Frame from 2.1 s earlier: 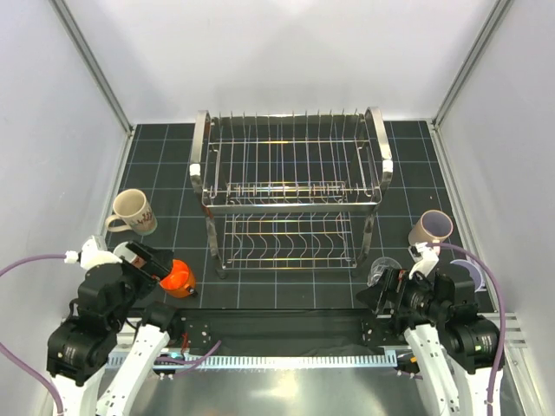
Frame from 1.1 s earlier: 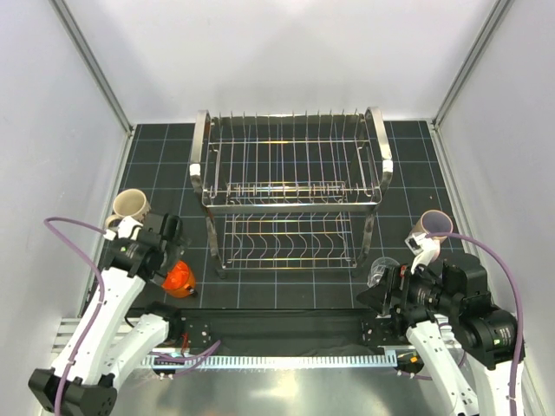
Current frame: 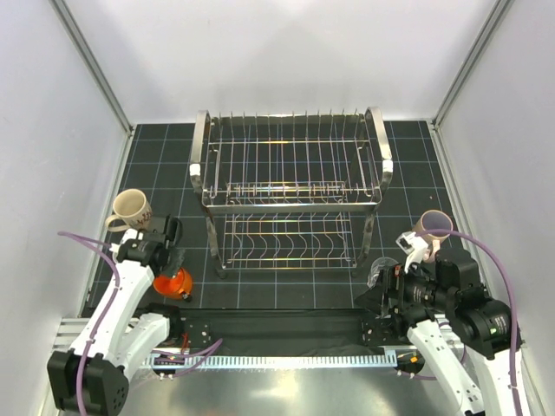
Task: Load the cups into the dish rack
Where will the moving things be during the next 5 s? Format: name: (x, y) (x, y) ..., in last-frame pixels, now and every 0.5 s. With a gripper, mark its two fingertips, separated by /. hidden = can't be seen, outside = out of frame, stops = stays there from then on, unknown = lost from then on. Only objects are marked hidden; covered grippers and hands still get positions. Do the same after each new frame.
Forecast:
orange mug with black handle: (173, 283) (153, 248) (141, 202) (158, 176) (175, 173) (183, 177) (180, 178) (200, 186) (244, 231) (266, 275) (286, 238)
robot's left gripper: (178, 266)/(178, 266) (151, 234)/(151, 234) (140, 198)/(140, 198) (154, 167)/(154, 167) (158, 173)/(158, 173) (166, 177)/(166, 177) (164, 180)/(162, 181) (173, 190)/(159, 197) (145, 220)/(152, 221) (155, 226)/(166, 219) (157, 230)/(169, 222)
robot's right gripper: (356, 300)/(376, 291) (355, 299)/(368, 284) (347, 269)/(353, 249) (288, 253)/(288, 226) (217, 232)/(221, 204) (194, 218)/(195, 205) (189, 212)/(190, 209) (207, 217)/(208, 214) (262, 283)/(264, 280) (281, 290)/(283, 287) (300, 252)/(303, 250)

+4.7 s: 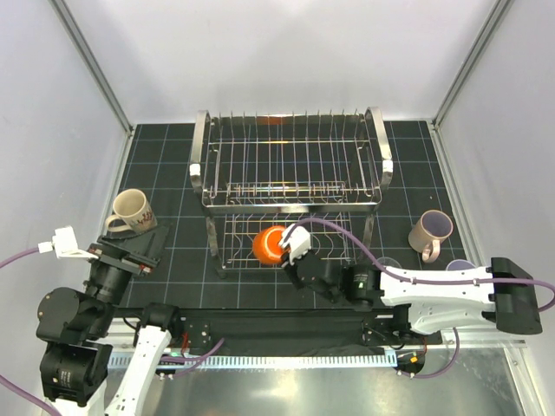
orange mug with black handle: (271, 245) (300, 232) (313, 226) (314, 223) (314, 217) (316, 211) stops
robot's left gripper: (156, 228)/(168, 221) (159, 231)/(172, 223) (159, 232)/(172, 223) (158, 235)/(171, 226) (156, 238)/(169, 228) (152, 245)/(165, 235) (145, 250)/(159, 236) (142, 237)/(164, 220) (151, 207)/(178, 196) (133, 192)/(157, 181) (135, 201)/(155, 193)
robot's right gripper: (283, 262)/(286, 260) (312, 246)/(315, 245) (320, 247)/(323, 246) (317, 248)/(326, 245) (313, 240)/(323, 238) (316, 224)/(326, 223) (308, 244)/(323, 240) (298, 288)/(311, 278) (308, 303)/(318, 291) (317, 303)/(326, 291) (318, 302)/(327, 290)

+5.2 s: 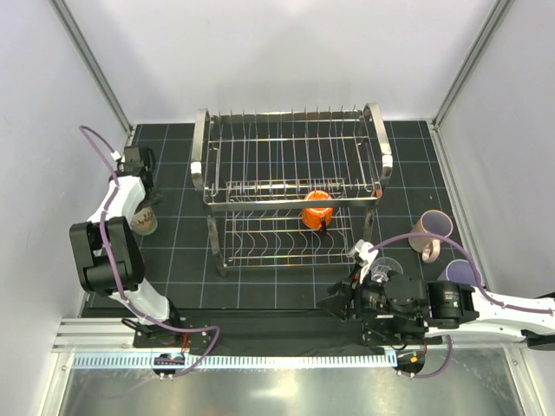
cream and green coral-pattern mug: (133, 213) (141, 205) (138, 168) (166, 162) (204, 167) (230, 182) (226, 203) (224, 207) (223, 206) (225, 205) (246, 226)
robot's left gripper: (143, 208)/(152, 204) (152, 200)/(155, 199) (134, 155)/(136, 153) (147, 138)/(147, 137) (183, 132)/(180, 130) (216, 165)/(213, 162) (207, 192)/(203, 190) (208, 189)/(204, 187) (207, 187)/(203, 184) (214, 198)/(187, 183) (204, 222)/(189, 211)
robot's right gripper: (317, 302)/(326, 290) (315, 303)/(325, 291) (315, 297)/(326, 285) (308, 293)/(319, 279) (294, 273)/(305, 249) (247, 258)/(261, 218) (234, 248)/(242, 205) (216, 233)/(219, 217) (218, 225)/(219, 218) (217, 225)/(218, 219) (252, 236)/(254, 230)

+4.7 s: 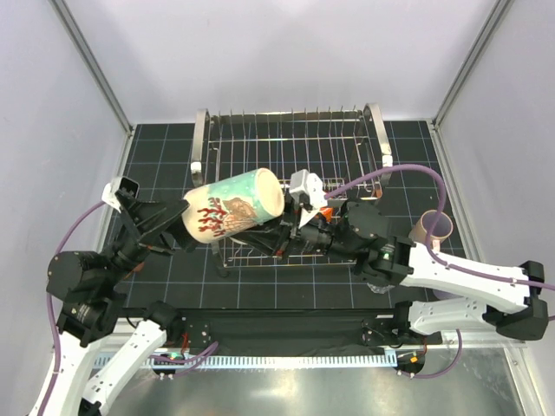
orange mug with black handle: (317, 211) (317, 211) (317, 211) (317, 211) (317, 211) (317, 211) (325, 205) (327, 203) stops
cream and green coral-pattern mug: (232, 206) (258, 244) (268, 263) (271, 251) (284, 235) (296, 227) (303, 222) (304, 220) (302, 216) stops
robot's left gripper: (213, 212)/(190, 198) (146, 231)/(143, 229) (158, 251)/(174, 239) (156, 248)/(177, 236) (158, 251)/(178, 240) (158, 253)/(177, 241) (159, 254)/(178, 243) (160, 255)/(178, 244) (160, 255)/(178, 243) (161, 256)/(179, 244) (164, 262)/(185, 245)
robot's right gripper: (232, 230)/(234, 224) (272, 259)/(274, 253) (280, 294)/(282, 290) (273, 265)/(276, 262) (292, 251)/(296, 248) (301, 243)/(305, 241) (311, 239)/(315, 237) (312, 237)/(316, 235) (308, 238)/(319, 233) (304, 240)/(320, 233) (301, 262)/(316, 252)

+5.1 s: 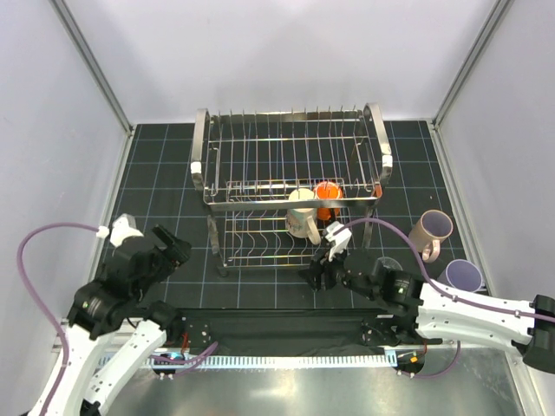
small salmon-pink mug: hidden hidden (128, 259) (128, 259) (128, 259) (128, 255) (141, 221) (162, 158) (196, 167) (232, 213) (232, 219)
robot's left gripper: (165, 262)/(188, 245) (154, 247)/(180, 228) (133, 244)/(152, 220) (121, 247)/(133, 228) (124, 252)/(132, 238) (134, 247)/(134, 247) (139, 204)/(139, 203) (157, 145)/(157, 145) (185, 161)/(184, 161) (222, 201)/(221, 201) (220, 207)/(219, 207)
robot's right gripper: (300, 271)/(314, 260) (305, 283)/(318, 271) (306, 290)/(317, 278) (306, 293)/(317, 282) (301, 295)/(313, 283) (300, 295)/(311, 283) (304, 295)/(316, 283) (305, 291)/(317, 276) (295, 288)/(304, 263) (263, 268)/(267, 228) (233, 263)/(236, 227)

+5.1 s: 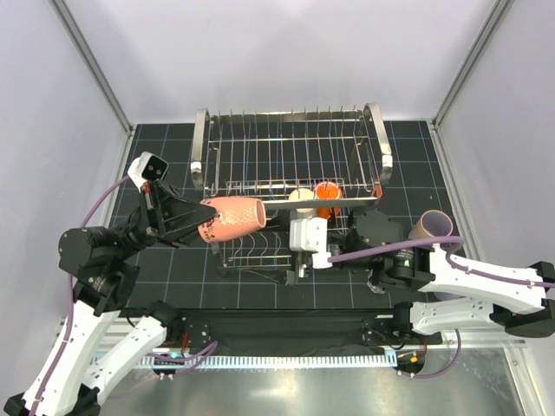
small salmon-pink mug: (232, 219) (230, 232) (229, 233) (241, 238) (273, 240) (310, 199) (329, 128) (327, 117) (327, 131) stops
robot's left gripper: (220, 209)/(219, 208) (218, 221)/(218, 220) (217, 223)/(216, 223) (232, 231)/(212, 213) (184, 240)/(188, 230) (179, 247)/(189, 236) (183, 250)/(195, 238) (184, 253)/(196, 241) (186, 255)/(200, 242) stops
robot's right gripper: (240, 263)/(243, 227) (248, 243)/(253, 213) (228, 238)/(229, 232) (237, 240)/(238, 235) (278, 263)/(280, 259) (311, 216)/(314, 212) (330, 132)/(335, 131) (336, 139)/(340, 138) (335, 158)/(339, 156) (329, 158)/(341, 153) (333, 158)/(353, 151)

